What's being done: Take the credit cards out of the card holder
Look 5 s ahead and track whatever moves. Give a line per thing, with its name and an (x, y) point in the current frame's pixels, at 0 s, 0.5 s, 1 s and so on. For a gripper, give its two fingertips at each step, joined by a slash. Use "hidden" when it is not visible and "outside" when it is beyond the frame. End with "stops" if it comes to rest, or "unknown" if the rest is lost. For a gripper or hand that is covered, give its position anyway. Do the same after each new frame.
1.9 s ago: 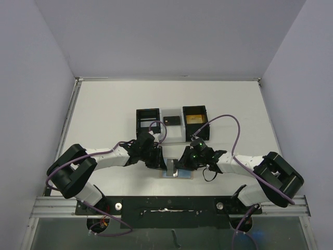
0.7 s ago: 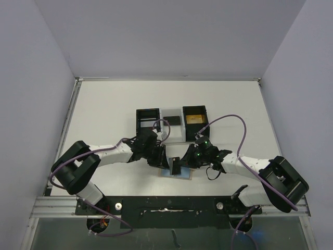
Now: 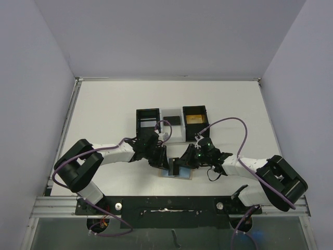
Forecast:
black credit card: (174, 167) (173, 167) (173, 167) (174, 166) (180, 162) (178, 160) (177, 149) (188, 126) hidden hidden hidden
robot's left gripper: (168, 169)/(169, 169) (168, 169)/(169, 169) (168, 169)/(169, 169) (168, 169)/(169, 169) (168, 169)/(169, 169) (163, 163)/(167, 163) (138, 141)/(150, 140) (107, 136)/(119, 132) stops
robot's right gripper: (176, 163)/(177, 164) (175, 164)/(176, 164) (173, 165)/(175, 166) (174, 167)/(174, 167) (181, 161)/(181, 161) (179, 161)/(179, 161) (176, 150)/(176, 150) (194, 124)/(194, 124) (179, 117)/(179, 117) (174, 118)/(174, 118) (172, 119)/(172, 118)

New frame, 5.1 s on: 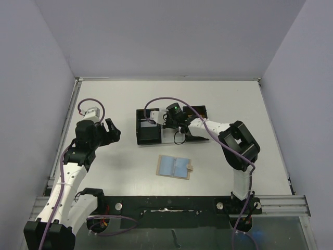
robot's left gripper: (107, 134)/(120, 131) (107, 135)/(120, 132) (108, 136)/(121, 133) (109, 136)/(121, 133) (109, 136)/(121, 133) (109, 136)/(121, 134) (109, 137)/(121, 134) (109, 137)/(122, 134) (109, 137)/(122, 134) (113, 138)/(125, 135) (128, 144)/(137, 142)
robot's right gripper: (172, 119)/(172, 119) (172, 122)/(173, 118) (174, 123)/(175, 117) (172, 119)/(174, 112) (166, 123)/(176, 117) (165, 155)/(177, 155) (161, 161)/(175, 161) (160, 162)/(174, 163) (161, 163)/(173, 163) (160, 163)/(170, 163) (158, 162)/(171, 161)

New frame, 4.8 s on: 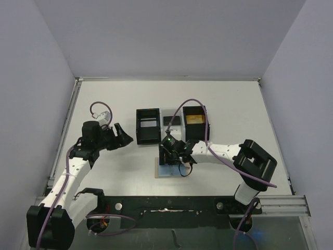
robot's left gripper: (124, 141)/(133, 139) (125, 143)/(134, 141) (123, 143)/(132, 140) (123, 143)/(132, 140) (123, 144)/(132, 141) (130, 146)/(139, 144) (150, 166)/(155, 165) (157, 170)/(160, 169) (158, 170)/(160, 169) (157, 170)/(160, 169) (161, 171)/(164, 170)
robot's right gripper: (160, 162)/(171, 162) (154, 163)/(168, 161) (155, 163)/(168, 162) (156, 163)/(168, 161) (159, 163)/(168, 161) (159, 162)/(166, 162) (159, 162)/(166, 162) (160, 161)/(166, 162) (161, 162)/(167, 163) (164, 164)/(168, 164) (171, 160)/(175, 162)

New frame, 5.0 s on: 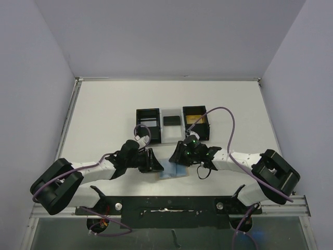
robot's left gripper: (161, 170)/(164, 169) (161, 168)/(165, 167) (140, 157)/(147, 155) (134, 158)/(142, 155) (135, 159)/(143, 156) (145, 161)/(152, 159) (154, 169)/(158, 168) (157, 170)/(159, 170) (156, 172)/(159, 171) (154, 170)/(157, 169) (165, 170)/(169, 170)
robot's right gripper: (170, 161)/(174, 162) (184, 160)/(191, 162) (159, 159)/(169, 158) (156, 165)/(167, 163) (157, 165)/(165, 164) (158, 164)/(165, 164) (158, 163)/(165, 164) (159, 163)/(165, 164) (160, 163)/(166, 163) (164, 162)/(170, 163) (165, 162)/(171, 163)

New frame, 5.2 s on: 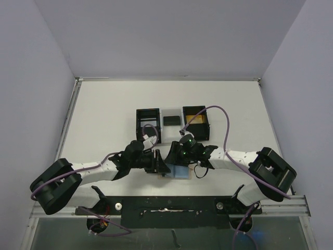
robot's left gripper: (167, 171)/(170, 171) (171, 172)/(174, 172) (178, 171)/(181, 171) (175, 168)/(179, 169) (169, 166)/(174, 165) (167, 166)/(171, 165) (173, 167)/(175, 167) stops
robot's right gripper: (165, 162)/(171, 163) (165, 161)/(172, 163) (177, 153)/(188, 157) (180, 153)/(186, 156) (175, 161)/(180, 162) (175, 162)/(179, 163) (178, 164)/(181, 165) stops

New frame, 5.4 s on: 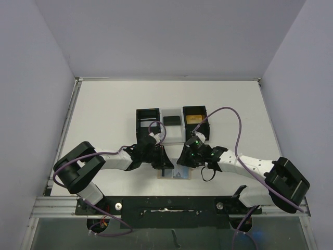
silver credit card: (177, 169) (177, 169) (176, 169) (176, 169) (174, 168) (173, 168) (166, 162) (153, 151) (145, 140) (148, 140) (149, 140)
robot's left gripper: (174, 167)/(174, 167) (175, 167)/(175, 167) (175, 168)/(176, 167) (175, 168)/(175, 168) (172, 168)/(172, 168) (174, 168)/(174, 168) (167, 164)/(167, 164) (153, 152)/(153, 152) (146, 140)/(146, 140) (148, 141)/(148, 141) (149, 142)/(149, 142)
robot's right gripper: (177, 163)/(180, 164) (179, 167)/(181, 168) (179, 167)/(181, 168) (179, 167)/(181, 168) (179, 166)/(181, 167) (179, 166)/(181, 167) (181, 159)/(184, 160) (183, 142)/(195, 145) (178, 132)/(192, 131) (161, 134)/(166, 133) (152, 139)/(153, 138)

